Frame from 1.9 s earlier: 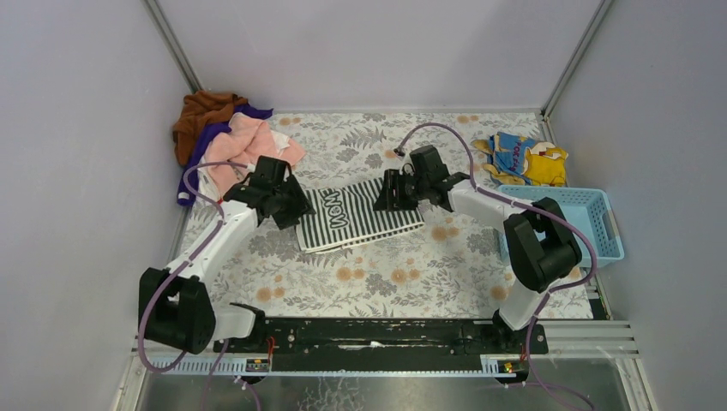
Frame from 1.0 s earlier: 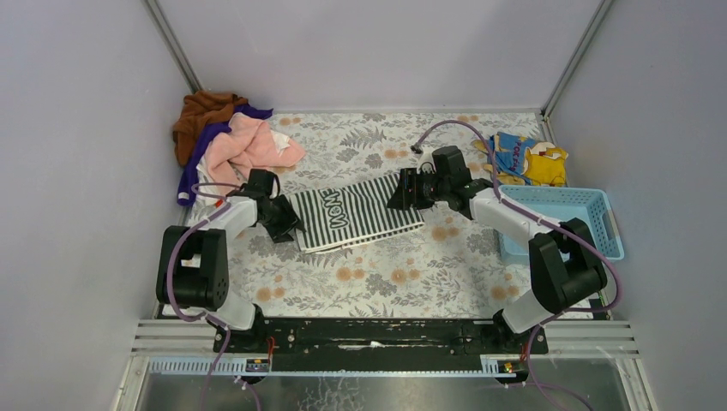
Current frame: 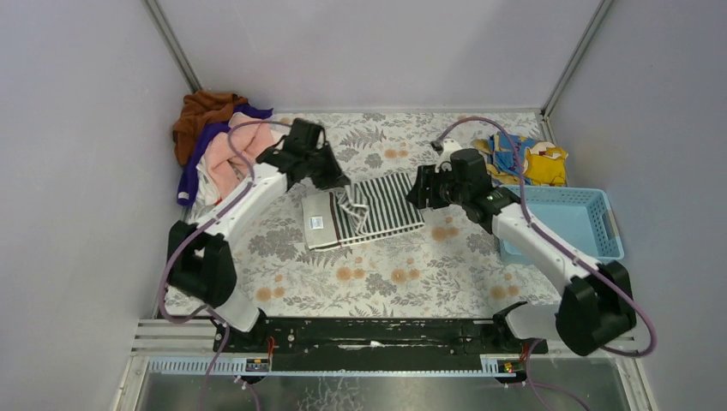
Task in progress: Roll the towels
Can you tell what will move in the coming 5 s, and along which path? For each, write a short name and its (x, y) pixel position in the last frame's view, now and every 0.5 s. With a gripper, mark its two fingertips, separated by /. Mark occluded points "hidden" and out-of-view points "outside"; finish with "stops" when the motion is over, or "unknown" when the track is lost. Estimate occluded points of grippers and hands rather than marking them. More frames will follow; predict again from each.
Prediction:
green and white striped towel: (365, 211) (382, 204) (398, 198) (382, 204) (371, 208) (367, 209) (366, 210) (364, 211) (362, 213) stops
robot's left gripper: (348, 182)/(349, 182) (429, 160)/(431, 159) (462, 125)/(463, 124) (405, 158)/(406, 157) (364, 163)/(365, 162) (330, 197)/(331, 196) (319, 208)/(321, 207) (311, 223)/(313, 222) (303, 232)/(305, 231) (307, 215)/(309, 214) (293, 224)/(299, 223)
robot's right gripper: (408, 197)/(424, 194) (447, 190)/(469, 189) (452, 190)/(475, 189) (443, 193)/(466, 190) (425, 200)/(446, 196) (416, 204)/(436, 200) (413, 207)/(432, 203) (411, 209)/(431, 204) (403, 213)/(421, 210) (397, 213)/(414, 212) (394, 217)/(411, 216)

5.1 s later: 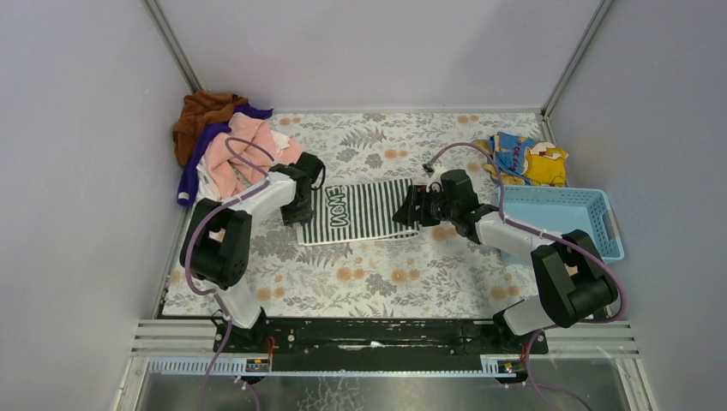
green and white striped towel: (358, 211) (358, 210) (358, 209) (358, 210) (359, 218) (359, 224) (362, 224) (365, 225) stops
robot's left gripper: (291, 225)/(299, 222) (304, 200)/(313, 197) (307, 195)/(312, 193) (308, 194)/(314, 192) (310, 192)/(318, 188) (351, 179)/(368, 178) (344, 168)/(365, 166) (344, 196)/(361, 196) (345, 186)/(369, 185) (334, 239)/(354, 236) (329, 261)/(347, 257)
robot's right gripper: (394, 217)/(410, 216) (384, 212)/(398, 213) (388, 218)/(400, 221) (380, 179)/(391, 183) (399, 190)/(409, 197) (387, 253)/(400, 255) (396, 243)/(410, 240) (393, 267)/(404, 264) (381, 257)/(400, 251) (382, 192)/(398, 191) (386, 182)/(399, 186)

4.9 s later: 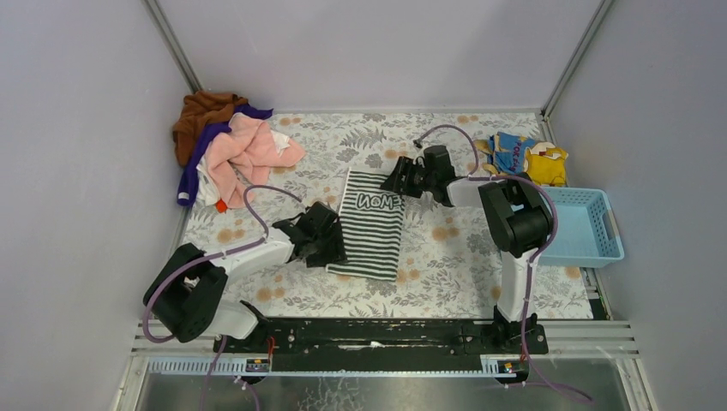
green and white striped towel: (368, 226) (374, 218) (378, 212) stops
robot's left gripper: (328, 263)/(346, 260) (329, 243)/(348, 238) (342, 237)/(357, 232) (341, 248)/(352, 244) (324, 239)/(343, 230) (308, 254)/(329, 242) (316, 258)/(335, 245) (325, 252)/(343, 239) (330, 248)/(340, 241) stops
robot's right gripper: (382, 186)/(396, 189) (399, 181)/(414, 184) (386, 235)/(399, 233) (384, 258)/(396, 257) (362, 254)/(376, 242) (362, 274)/(373, 258) (363, 276)/(373, 259) (361, 278)/(371, 261) (360, 276)/(369, 259) (362, 276)/(371, 260) (363, 271)/(371, 255)

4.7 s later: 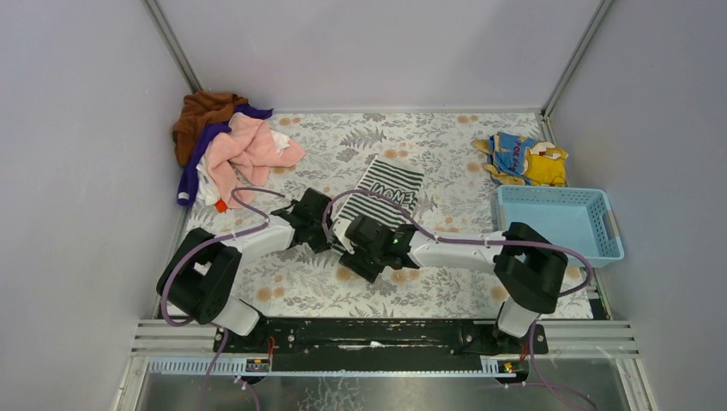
green and white striped towel: (377, 211) (377, 211) (378, 219) (372, 227) (374, 225) (374, 224) (377, 222) (380, 219) (381, 218) (381, 219) (375, 232)
robot's left gripper: (331, 246)/(340, 240) (331, 246)/(340, 240) (322, 247)/(333, 240) (307, 251)/(325, 239) (312, 255)/(328, 244) (324, 250)/(334, 244) (327, 247)/(336, 241) (327, 247)/(337, 241) (329, 245)/(339, 239) (329, 242)/(340, 235) (305, 251)/(325, 238)
robot's right gripper: (363, 273)/(372, 256) (364, 271)/(371, 257) (360, 268)/(360, 268) (355, 273)/(355, 273) (360, 269)/(360, 269) (361, 268)/(362, 268) (355, 267)/(364, 259) (356, 273)/(363, 263) (362, 271)/(369, 260) (366, 263)/(366, 263) (350, 279)/(350, 279)

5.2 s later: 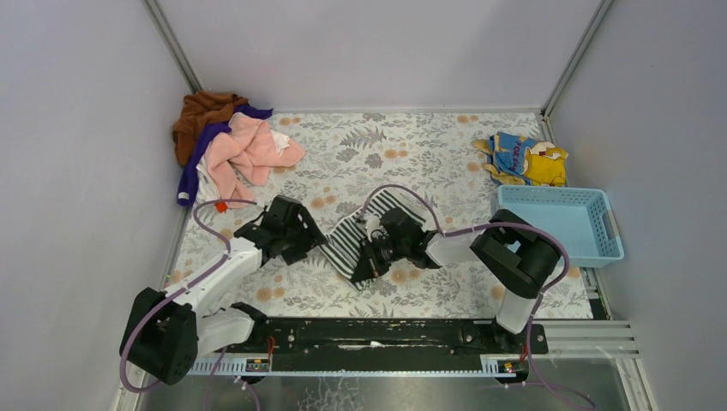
robot's left gripper: (307, 254)/(326, 240) (318, 256)/(334, 245) (326, 251)/(335, 245) (327, 251)/(337, 245) (326, 251)/(337, 245) (312, 249)/(332, 236) (316, 262)/(335, 248) (329, 256)/(345, 245) (330, 254)/(346, 244) (332, 253)/(348, 243) (324, 255)/(344, 243)
robot's right gripper: (353, 279)/(353, 279) (356, 278)/(356, 278) (358, 268)/(365, 264) (347, 281)/(358, 264) (354, 281)/(358, 272) (354, 278)/(354, 277) (355, 277)/(356, 277) (359, 272)/(364, 272) (349, 275)/(364, 261) (358, 281)/(372, 264) (361, 276)/(364, 272)

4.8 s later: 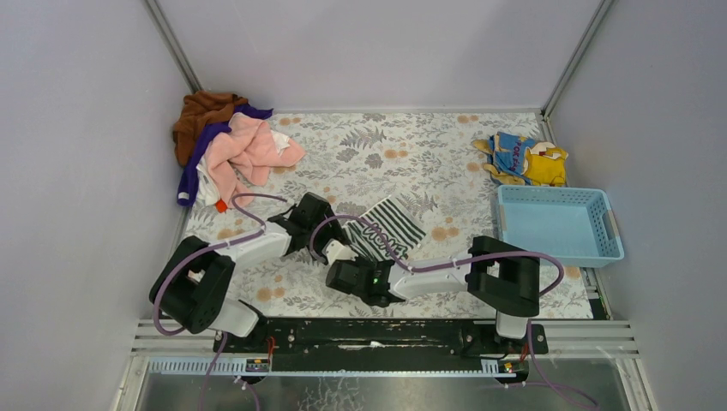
green and white striped towel: (381, 236) (367, 246) (366, 251) (368, 249) (371, 247) (371, 246) (359, 250) (349, 254) stops
robot's left gripper: (333, 252)/(349, 242) (313, 256)/(335, 242) (316, 259)/(338, 244) (334, 251)/(351, 240) (337, 250)/(353, 239) (337, 250)/(353, 239) (326, 254)/(344, 242) (303, 259)/(325, 242) (310, 265)/(329, 251) (320, 259)/(332, 250) (322, 258)/(333, 250)
robot's right gripper: (364, 274)/(369, 266) (353, 283)/(356, 279) (356, 278)/(359, 277) (361, 273)/(367, 271) (359, 276)/(377, 261) (360, 285)/(375, 266) (362, 278)/(366, 273) (350, 282)/(353, 278) (348, 282)/(350, 280) (349, 279)/(361, 270) (347, 287)/(361, 263)

